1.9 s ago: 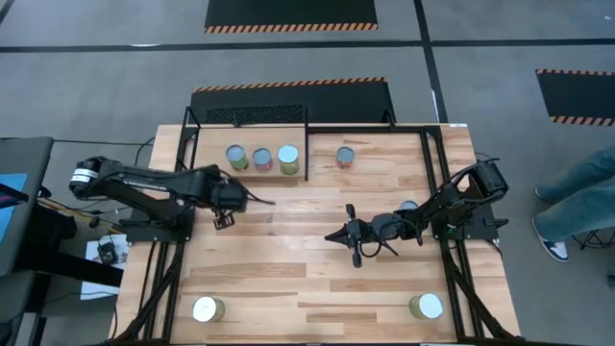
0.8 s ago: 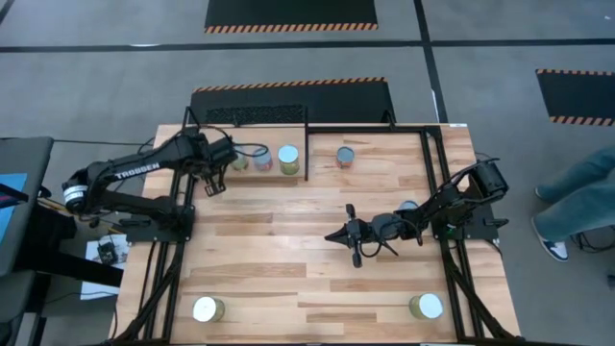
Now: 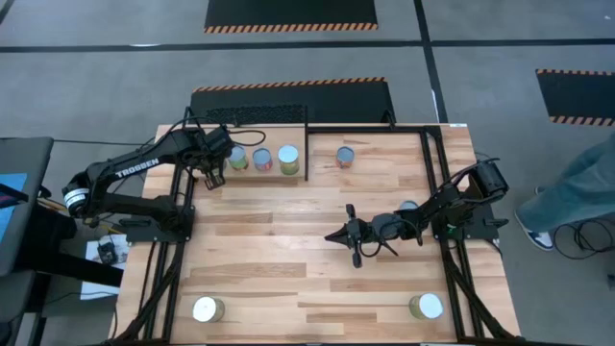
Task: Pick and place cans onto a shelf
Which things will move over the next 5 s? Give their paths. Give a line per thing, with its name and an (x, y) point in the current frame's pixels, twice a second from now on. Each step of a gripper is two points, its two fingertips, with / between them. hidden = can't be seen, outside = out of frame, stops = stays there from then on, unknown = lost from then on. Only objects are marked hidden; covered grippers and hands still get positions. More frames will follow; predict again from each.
robot's left gripper: (212, 161)/(212, 161) (213, 161)/(213, 161) (212, 159)/(214, 163) (210, 159)/(211, 163) (207, 151)/(210, 155) (218, 152)/(221, 156) (251, 179)/(251, 180) (252, 189)/(252, 189) stops
robot's right gripper: (326, 240)/(325, 239) (326, 240)/(325, 239) (326, 239)/(325, 239) (326, 239)/(325, 239) (326, 239)/(325, 239) (326, 239)/(325, 239) (334, 231)/(334, 230) (370, 224)/(370, 223) (406, 219)/(410, 214) (402, 216)/(409, 210) (399, 214)/(404, 210)

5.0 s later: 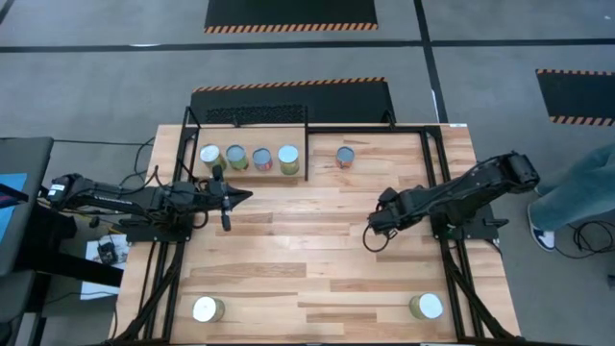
small red can: hidden (354, 212) (314, 214) hidden hidden hidden hidden hidden hidden (269, 209) (268, 209)
robot's left gripper: (253, 193)/(253, 193) (253, 193)/(253, 193) (253, 192)/(253, 192) (253, 193)/(253, 193) (253, 194)/(253, 195) (253, 195)/(253, 195) (253, 196)/(253, 196) (253, 200)/(253, 200) (258, 207)/(258, 207) (268, 212)/(269, 218) (268, 206)/(269, 215)
robot's right gripper: (399, 214)/(404, 210) (371, 218)/(372, 217) (308, 219)/(308, 219) (272, 219)/(272, 219) (269, 213)/(269, 212) (270, 218)/(270, 215) (264, 217)/(264, 209) (275, 220)/(275, 219) (290, 211)/(290, 211) (311, 223)/(311, 222) (315, 229)/(314, 228)

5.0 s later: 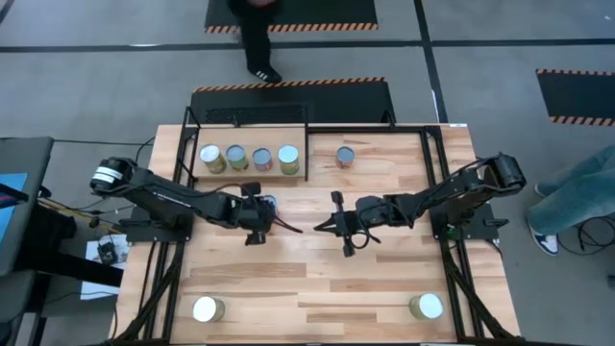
small red can: (268, 209) (261, 193) (240, 140) (232, 129) hidden hidden hidden hidden hidden (240, 137) (240, 137)
robot's left gripper: (268, 206)/(269, 215) (267, 208)/(267, 208) (245, 139)/(245, 139) (239, 126)/(239, 126) (241, 131)/(241, 131) (244, 134)/(244, 134) (245, 137)/(245, 137) (244, 137)/(247, 138) (243, 133)/(247, 135) (259, 154)/(259, 154) (266, 189)/(266, 190)
robot's right gripper: (315, 229)/(314, 228) (314, 225)/(314, 224) (314, 227)/(314, 226) (314, 227)/(314, 226) (314, 227)/(314, 226) (314, 227)/(314, 226) (314, 227)/(314, 226) (314, 227)/(314, 226) (315, 227)/(314, 227) (323, 220)/(323, 220) (346, 243)/(346, 243)

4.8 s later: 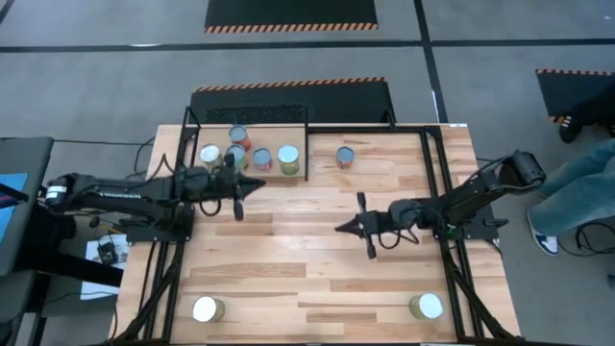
green can with silver lid: (426, 307) (426, 307) (426, 307) hidden hidden hidden hidden hidden hidden hidden (310, 221)
robot's right gripper: (336, 230)/(336, 230) (373, 264)/(373, 263) (418, 299)/(422, 293) (419, 309)/(426, 298) (415, 308)/(422, 300) (418, 311)/(425, 302) (421, 310)/(427, 304) (419, 307)/(424, 302) (416, 304)/(419, 300) (379, 269)/(379, 268) (310, 224)/(310, 223)

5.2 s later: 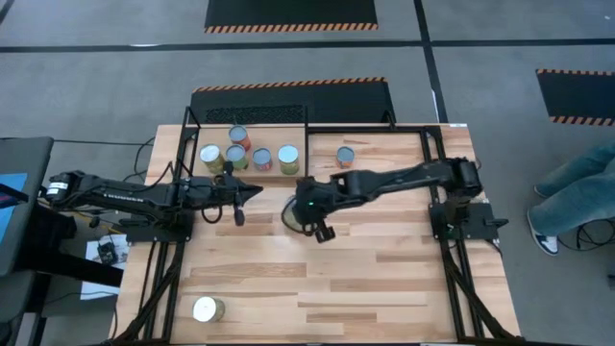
green can with silver lid: (296, 213) (281, 214) (278, 214) (276, 213) (275, 212) (275, 212) (275, 212) (272, 209) (264, 190) (256, 171) (222, 139)
robot's left gripper: (263, 189)/(263, 189) (261, 189)/(261, 189) (261, 191)/(261, 192) (261, 191)/(261, 192) (261, 193)/(261, 193) (264, 200)/(264, 200) (269, 208)/(269, 213) (276, 212)/(276, 220) (275, 212)/(275, 217) (265, 194)/(265, 194) (215, 130)/(215, 130)
robot's right gripper: (300, 218)/(300, 218) (281, 219)/(281, 218) (277, 214)/(276, 212) (277, 214)/(275, 208) (291, 222)/(291, 222) (311, 225)/(311, 225) (320, 229)/(320, 228) stops

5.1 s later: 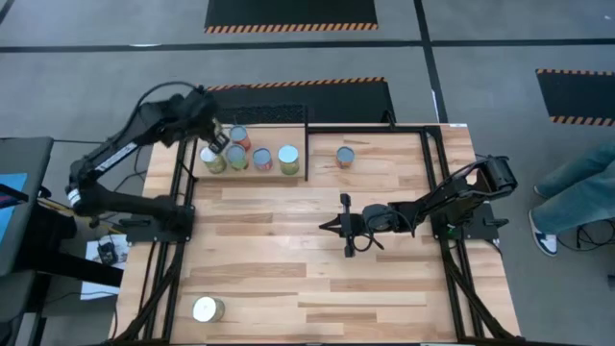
robot's left gripper: (210, 123)/(210, 123) (214, 119)/(214, 119) (215, 129)/(215, 129) (221, 135)/(221, 135) (218, 134)/(218, 134) (216, 135)/(216, 135) (215, 139)/(215, 139) (215, 139)/(215, 139) (216, 140)/(216, 140) (215, 140)/(216, 142) (214, 129)/(217, 134)

